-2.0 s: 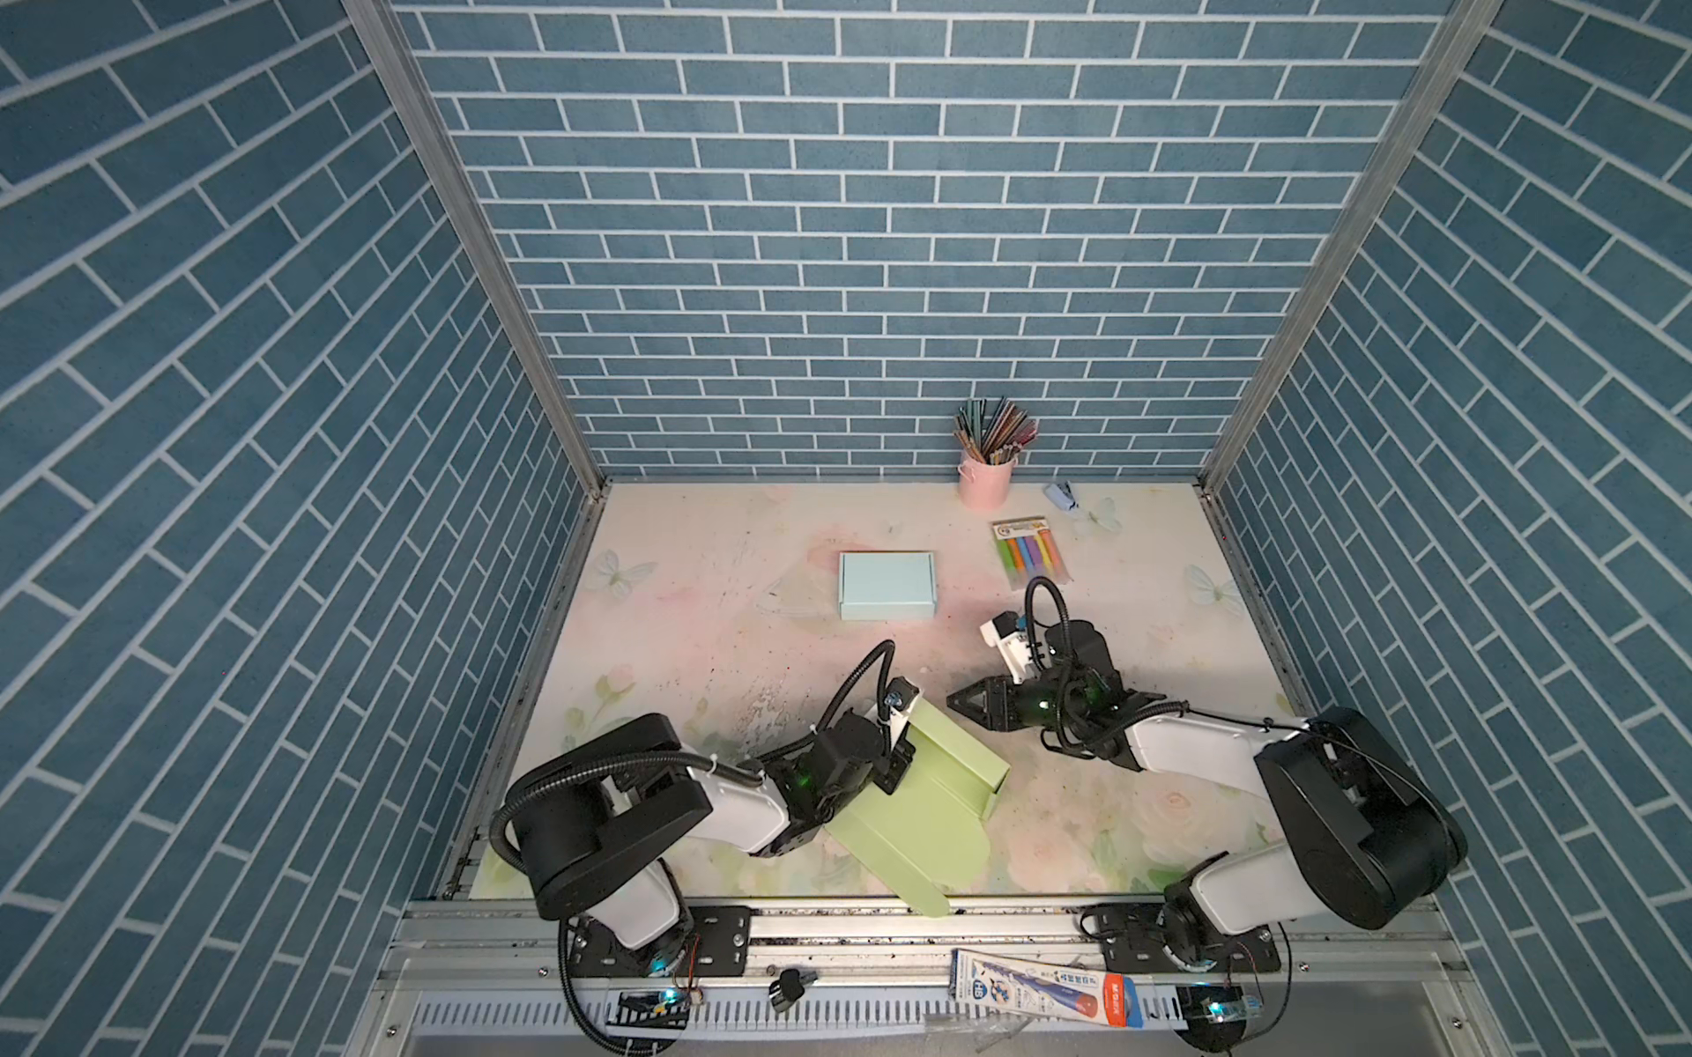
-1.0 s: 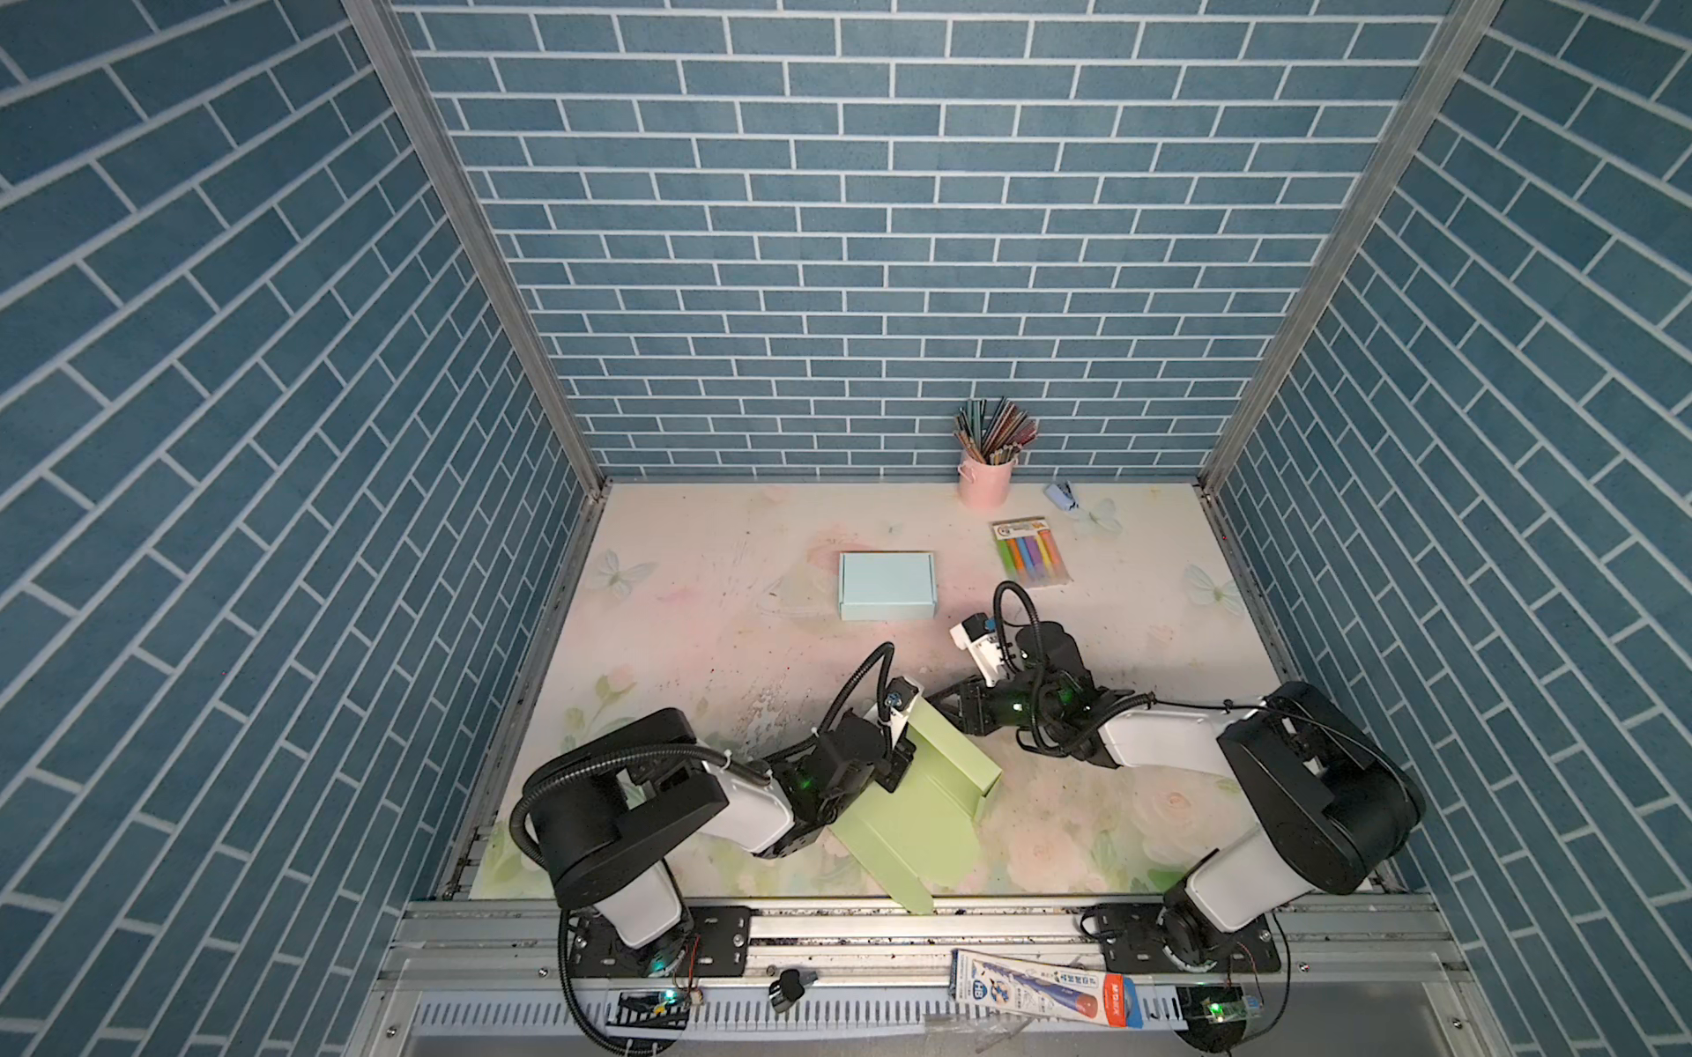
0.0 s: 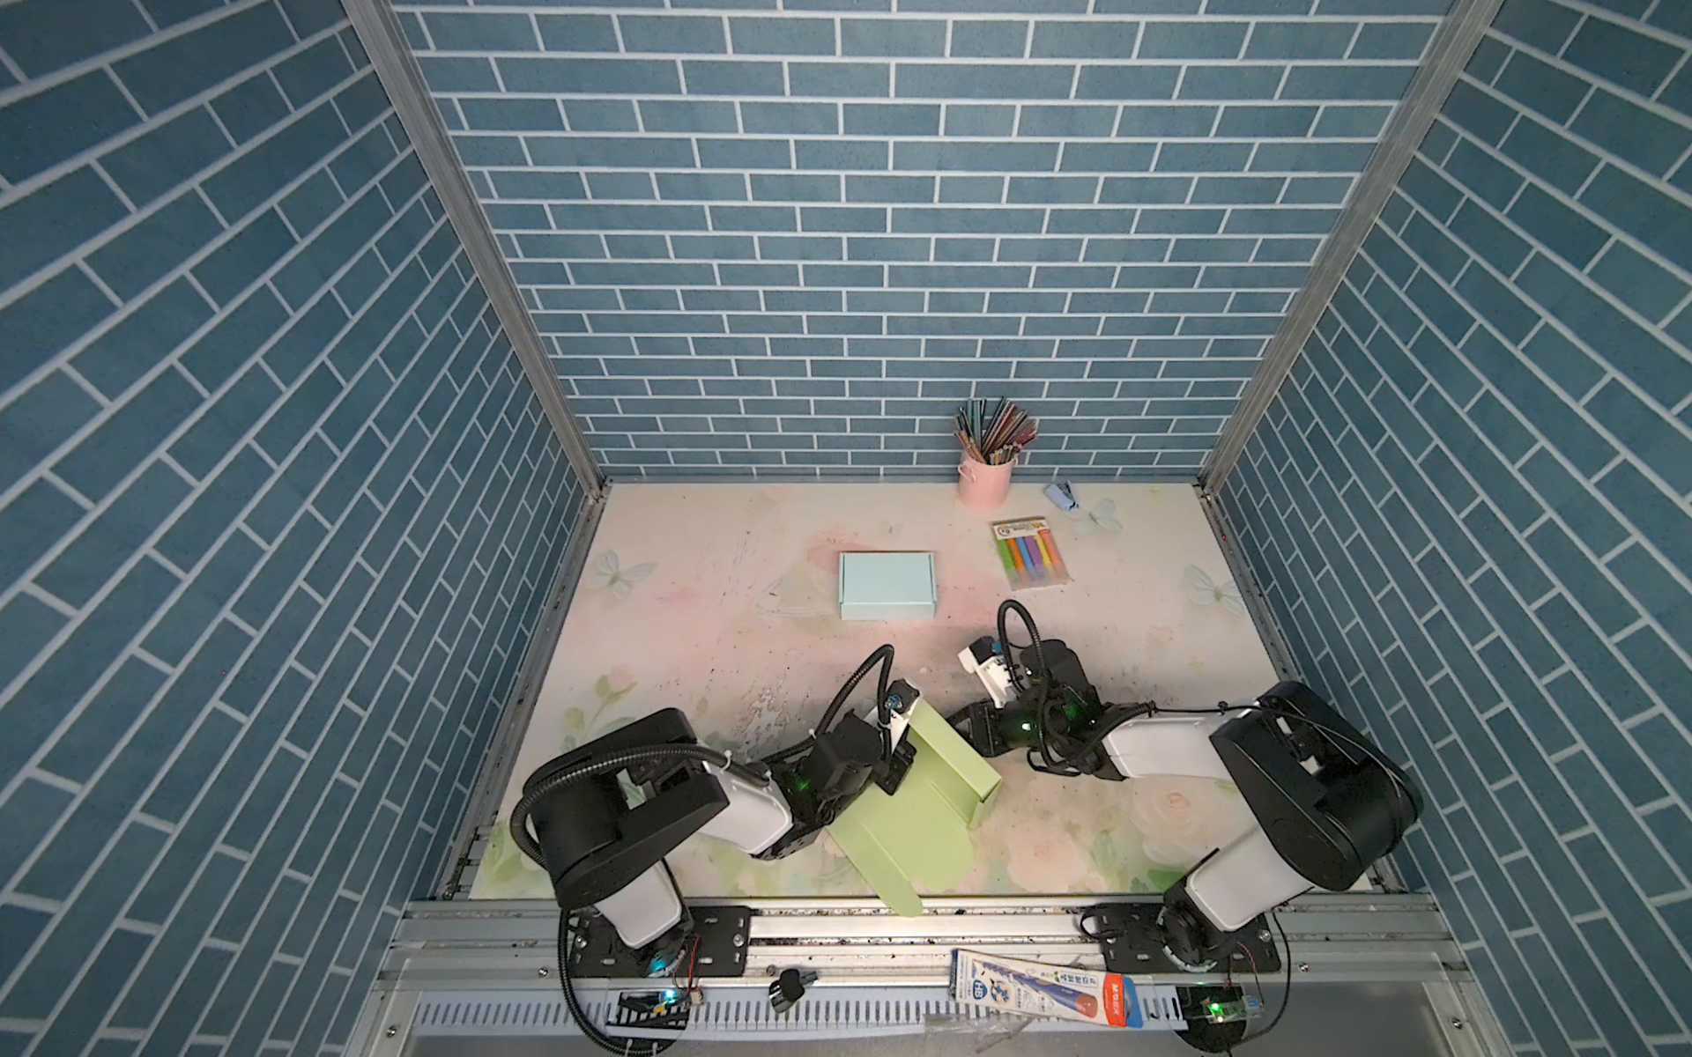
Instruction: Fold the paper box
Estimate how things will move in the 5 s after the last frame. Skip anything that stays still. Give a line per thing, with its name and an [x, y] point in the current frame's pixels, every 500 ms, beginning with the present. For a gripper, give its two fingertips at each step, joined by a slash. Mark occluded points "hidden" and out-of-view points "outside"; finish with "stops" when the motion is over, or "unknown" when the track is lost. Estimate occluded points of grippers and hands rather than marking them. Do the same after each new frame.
robot's right gripper: [934, 732]/[944, 730] [939, 738]/[950, 735] [951, 725]/[973, 709] [944, 746]/[965, 729] [935, 752]/[951, 739] stops

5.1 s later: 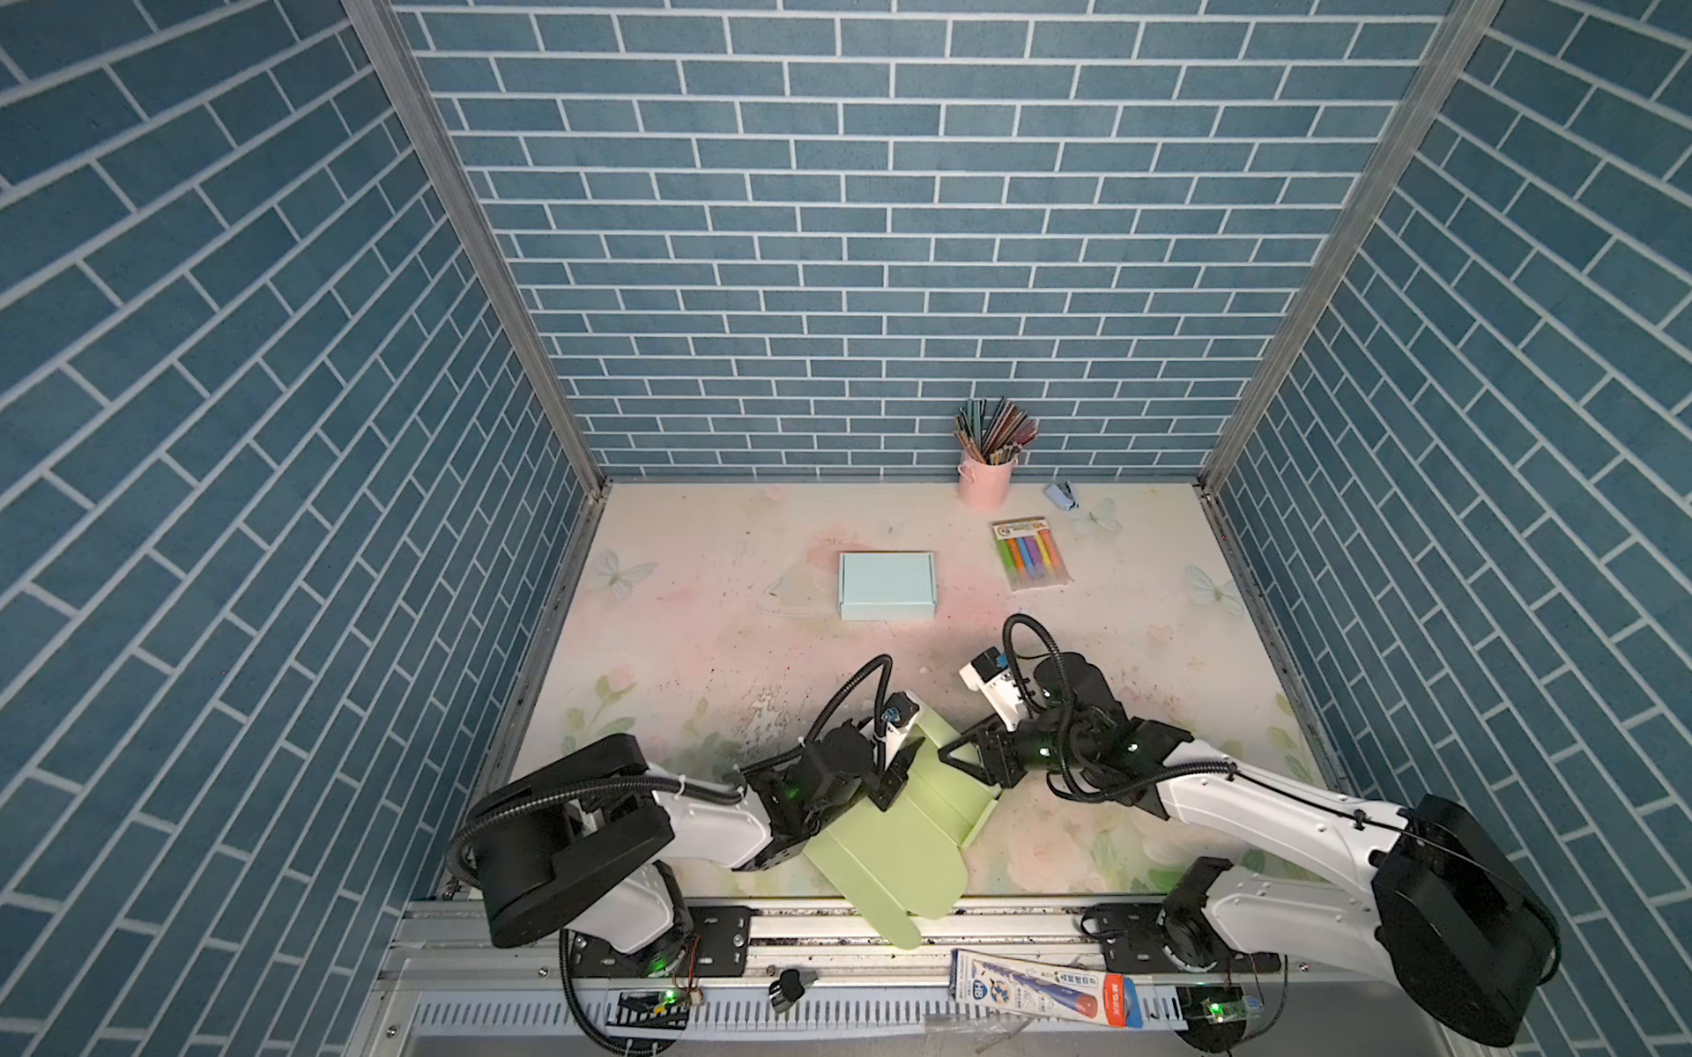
robot's left gripper: [904, 724]/[922, 742] [902, 731]/[909, 738] [909, 729]/[911, 731] [909, 733]/[912, 736] [913, 727]/[915, 729] [907, 729]/[914, 736] [902, 730]/[911, 739] [896, 735]/[906, 744] [899, 737]/[904, 742] [886, 745]/[895, 753] [879, 747]/[890, 757]
robot's right gripper: [940, 755]/[953, 745] [940, 756]/[953, 746] [942, 755]/[958, 741] [988, 697]/[1007, 690] [968, 724]/[980, 722] [935, 743]/[946, 737] [929, 745]/[938, 739] stops

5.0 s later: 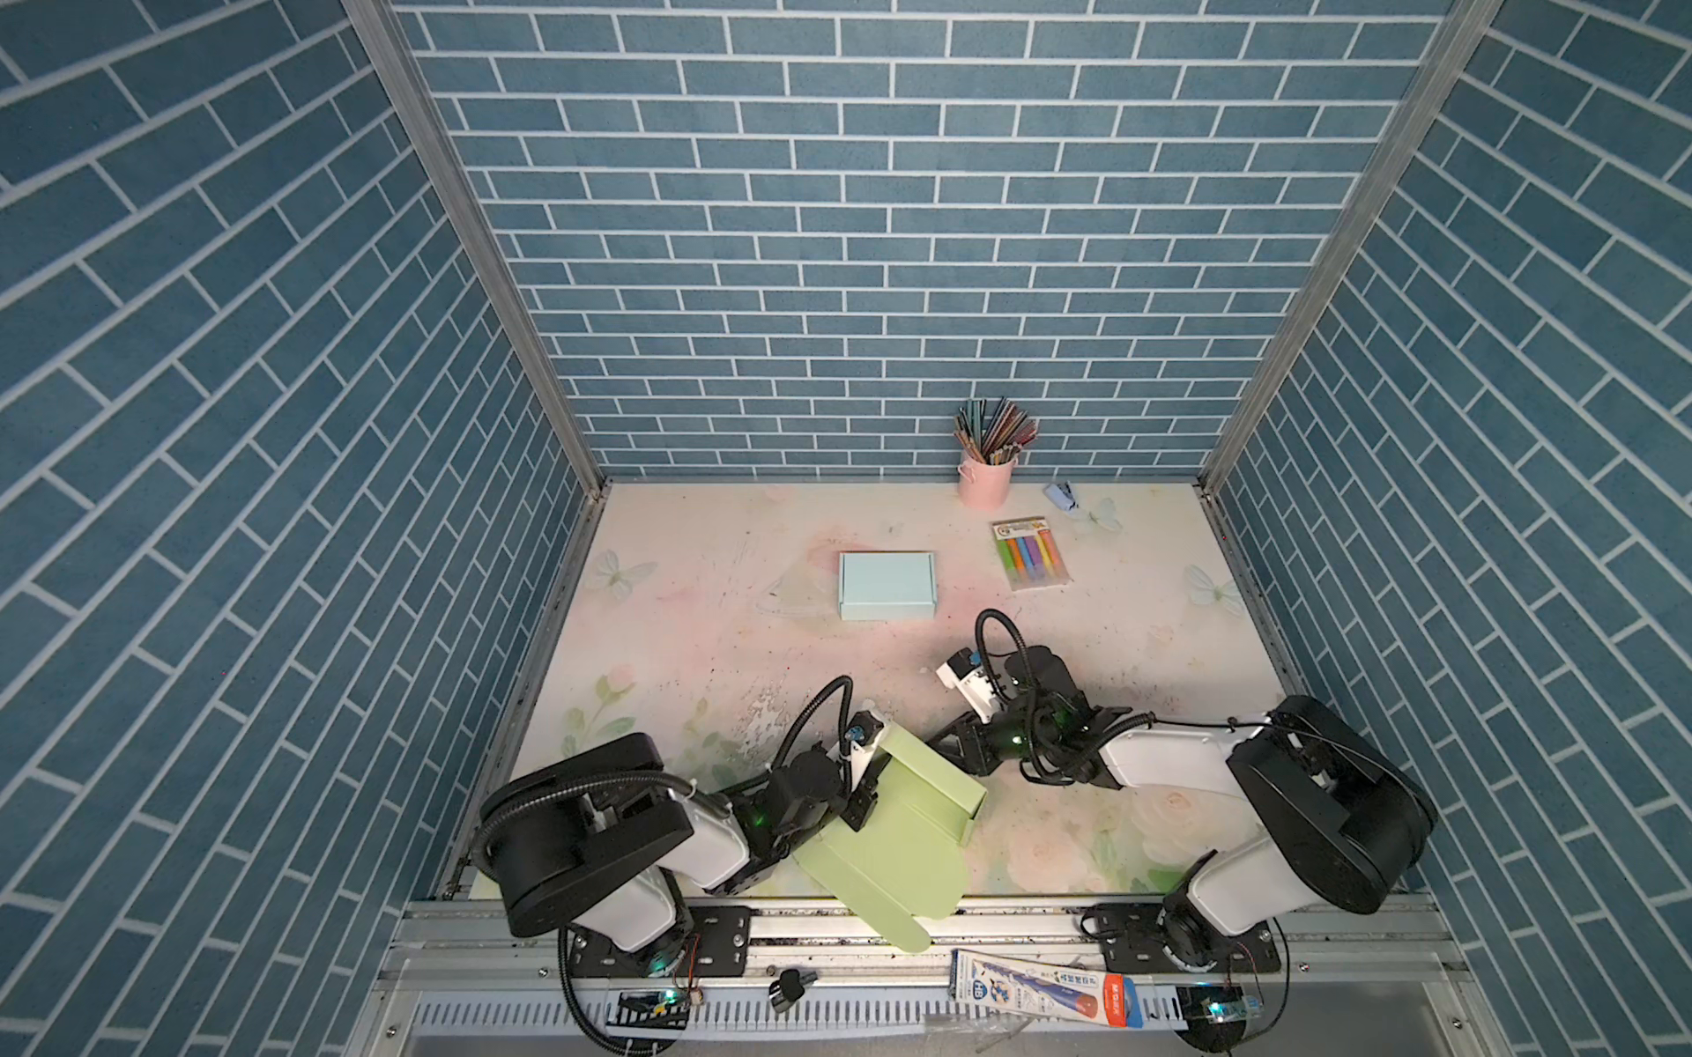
light green paper box: [894, 832] [888, 835] [880, 840] [885, 835] [888, 832] [886, 827] [883, 827] [903, 796] [924, 765] [932, 756] [939, 750]
robot's left gripper: [879, 747]/[890, 757] [875, 754]/[880, 759] [878, 753]/[881, 756] [878, 747]/[885, 754] [873, 746]/[888, 759] [852, 744]/[877, 760] [831, 751]/[867, 768] [812, 738]/[855, 748] [797, 747]/[853, 752] [835, 761]/[886, 762] [881, 743]/[887, 743]
robot's right gripper: [923, 750]/[930, 745] [916, 760]/[923, 754] [909, 764]/[915, 758] [915, 762]/[921, 757] [936, 742]/[946, 736] [929, 733]/[957, 703] [904, 771]/[937, 730] [922, 750]/[945, 724] [965, 726]/[983, 716] [980, 720]/[995, 714] [979, 724]/[997, 717]

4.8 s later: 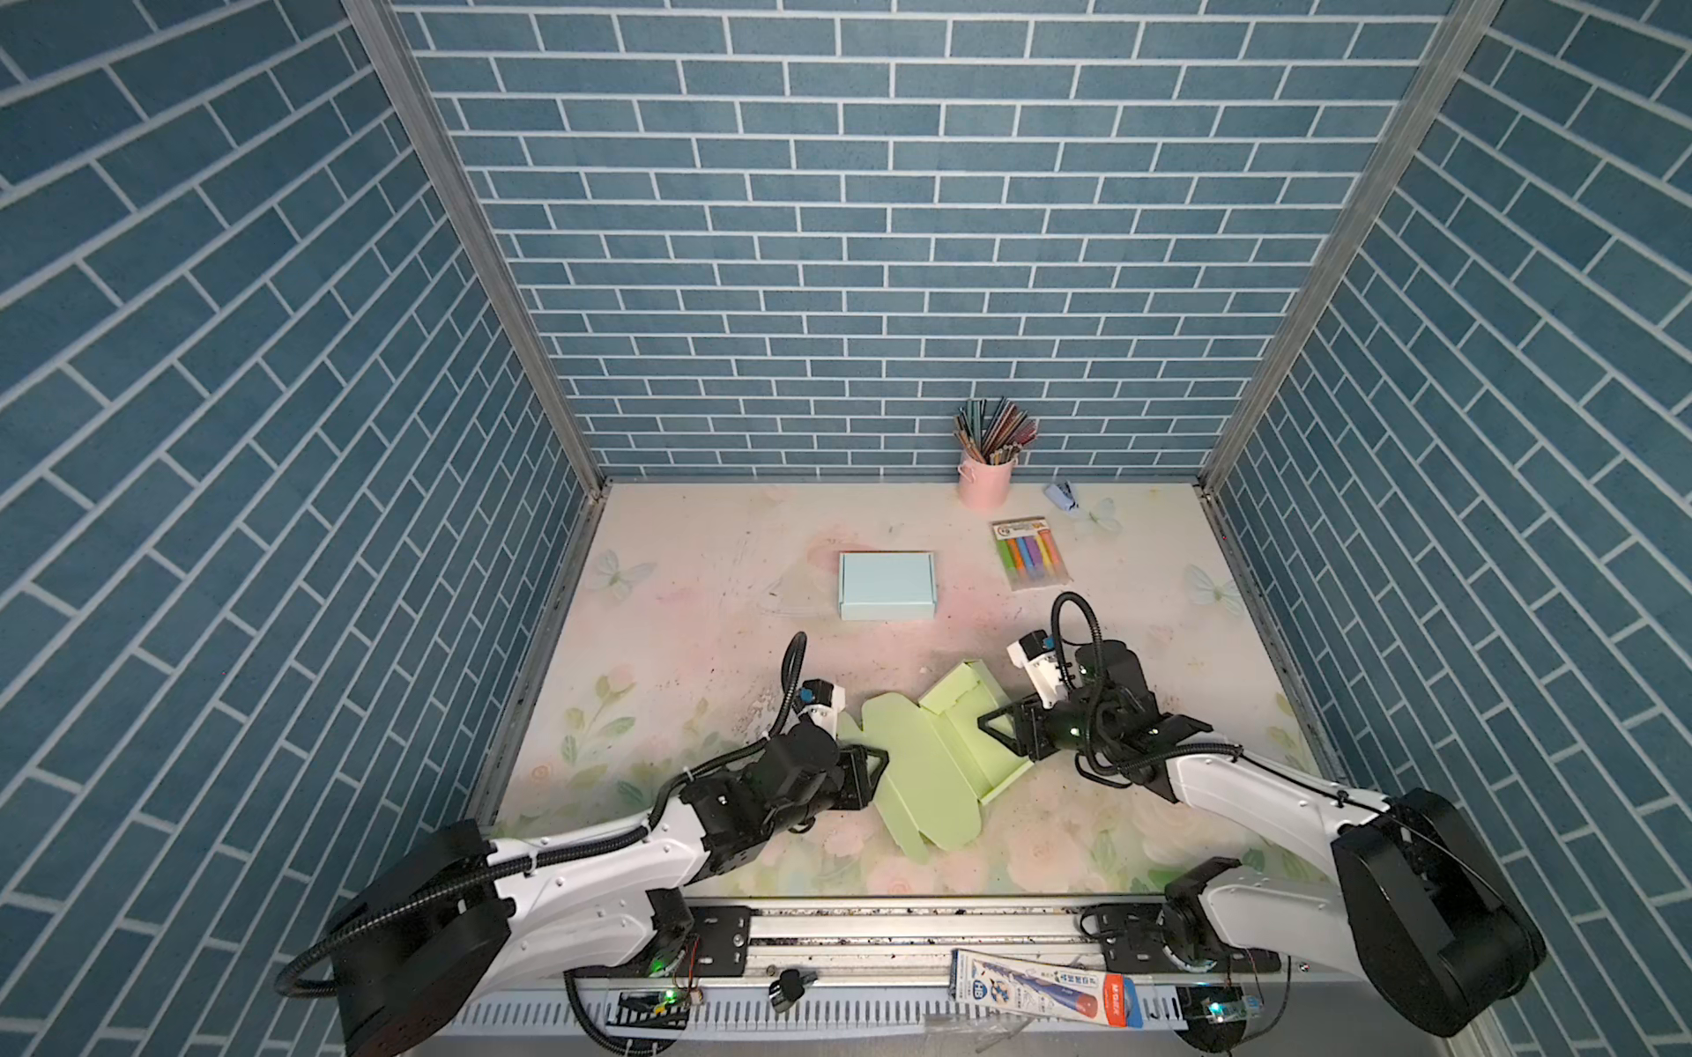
light green paper box: [936, 756] [947, 740] [921, 726] [902, 725] [902, 735] [908, 745] stops
robot's left gripper: [865, 757]/[887, 757] [884, 721]/[885, 721] [863, 691]/[864, 691] [866, 672]/[867, 673] [880, 689]/[881, 689] [897, 695]/[898, 695] [908, 696]/[909, 697] stops
robot's right gripper: [980, 722]/[996, 717] [976, 730]/[1003, 715] [974, 740]/[1003, 716] [980, 684]/[1010, 664] [956, 696]/[981, 680] [952, 716]/[966, 706] [956, 726]/[960, 722] stops

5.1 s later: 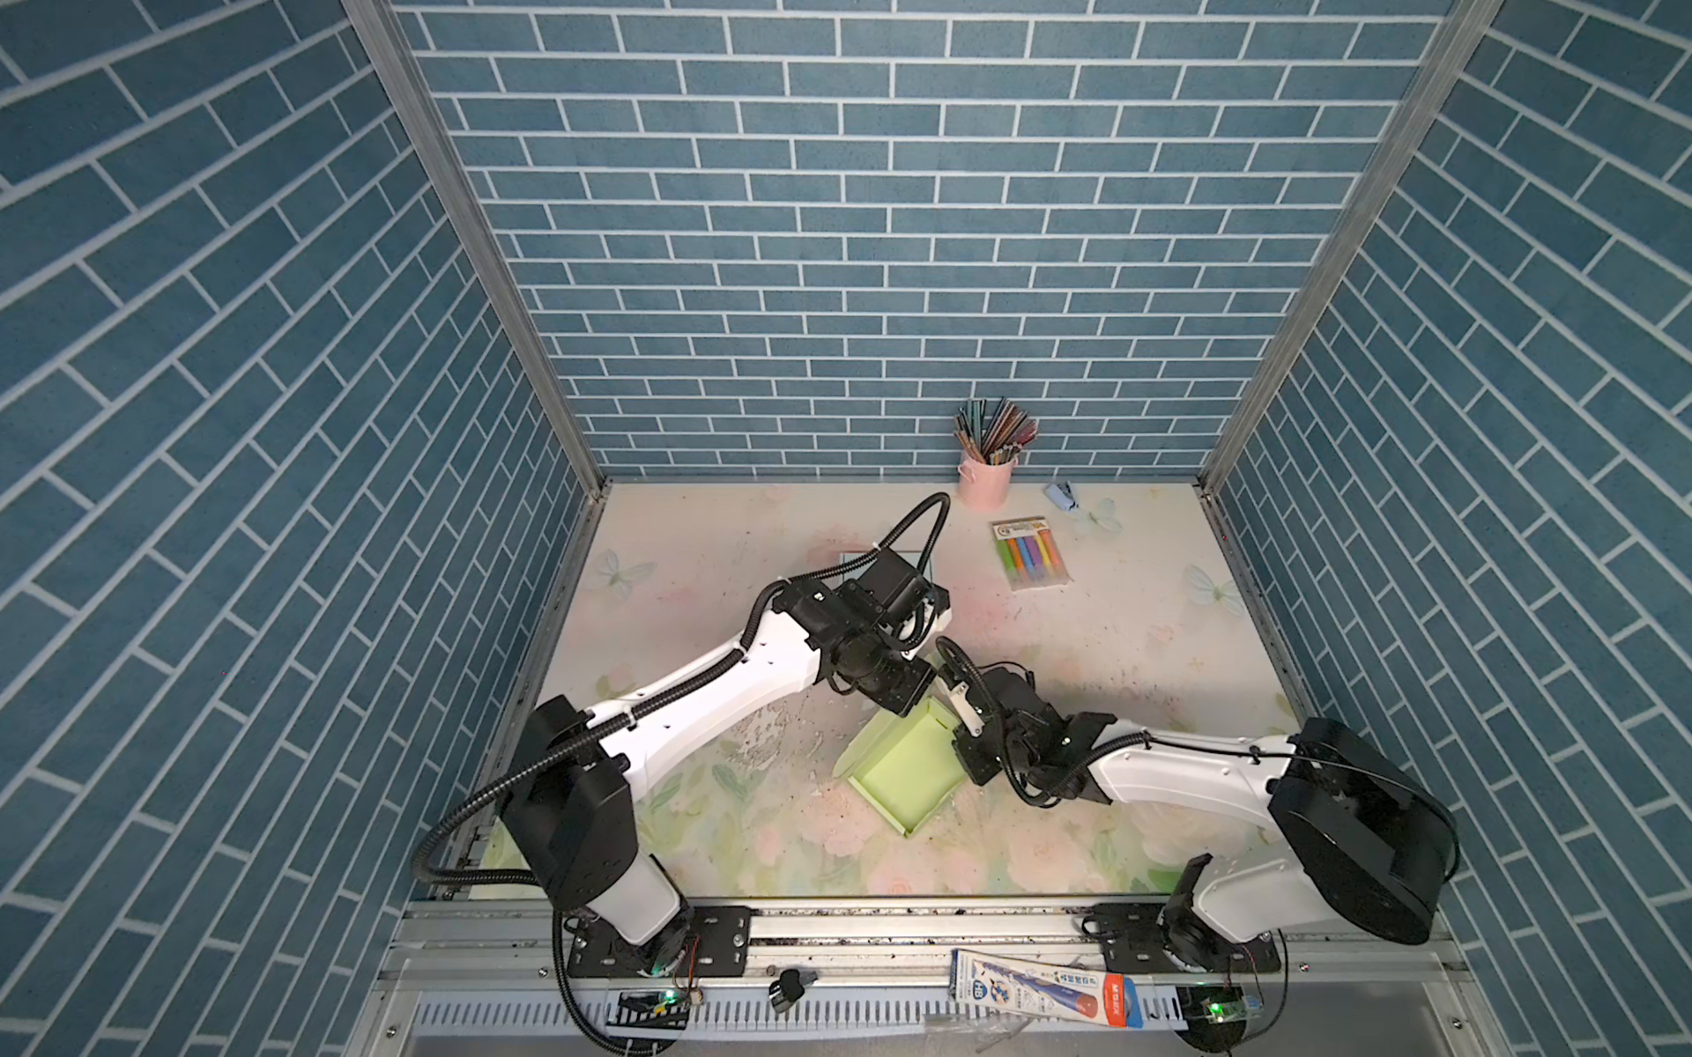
robot's right gripper: [959, 733]/[962, 730] [961, 741]/[970, 734] [962, 730]/[972, 723] [951, 725]/[966, 717] [944, 717]/[956, 710] [948, 725]/[954, 722] [943, 725]/[953, 720] [955, 727]/[968, 719] [957, 711]/[981, 699] [950, 693]/[980, 672] [941, 681]/[973, 651]

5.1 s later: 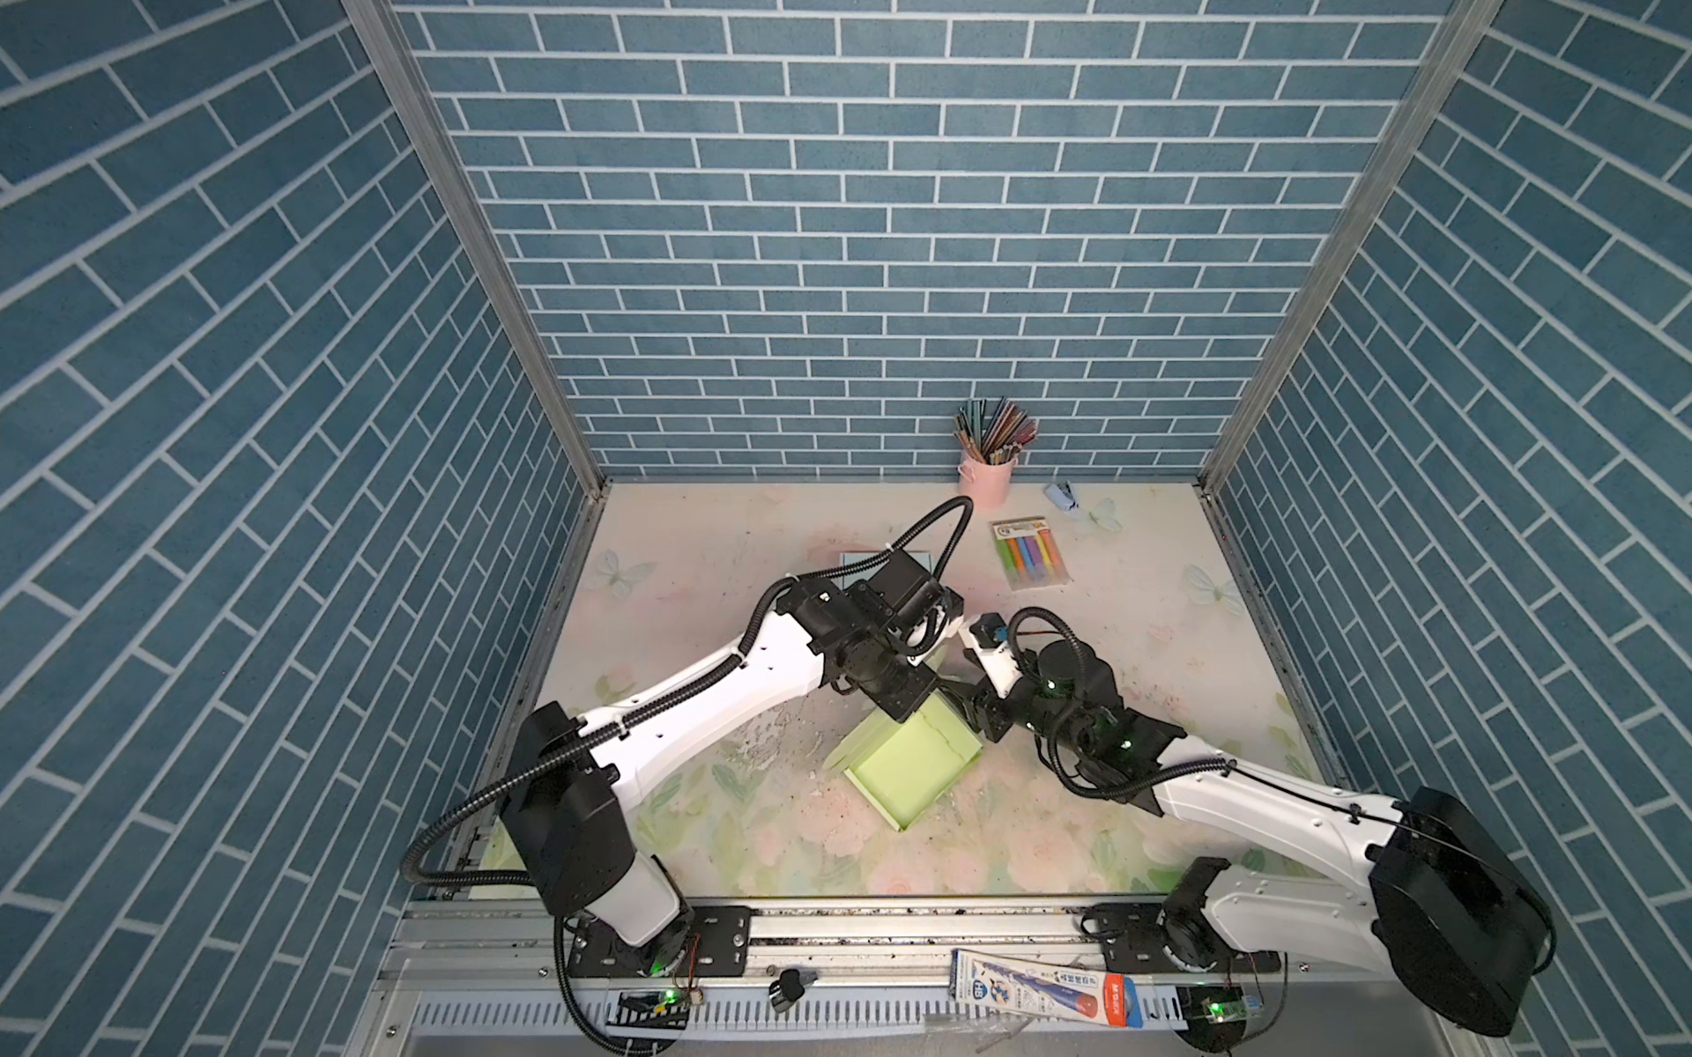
light green paper box: [904, 748] [905, 753] [904, 746] [904, 732] [915, 724] [917, 713] [919, 713] [922, 712] [925, 698] [924, 676] [928, 674]
robot's left gripper: [914, 694]/[915, 695] [910, 693]/[912, 694] [898, 677]/[918, 693] [837, 688]/[886, 718] [836, 677]/[881, 698] [836, 682]/[880, 701] [844, 670]/[877, 685] [859, 681]/[862, 682] [871, 673]/[872, 673] [872, 648]/[873, 648] [880, 657]/[881, 657]
robot's right gripper: [939, 681]/[966, 654] [932, 689]/[940, 677] [941, 683]/[942, 681] [954, 689]/[955, 688] [971, 679]/[972, 678] [976, 676]/[977, 675] [976, 675]/[978, 674] [979, 674]/[980, 673] [979, 661]/[981, 659] [965, 644]/[972, 640] [971, 657]/[979, 653]

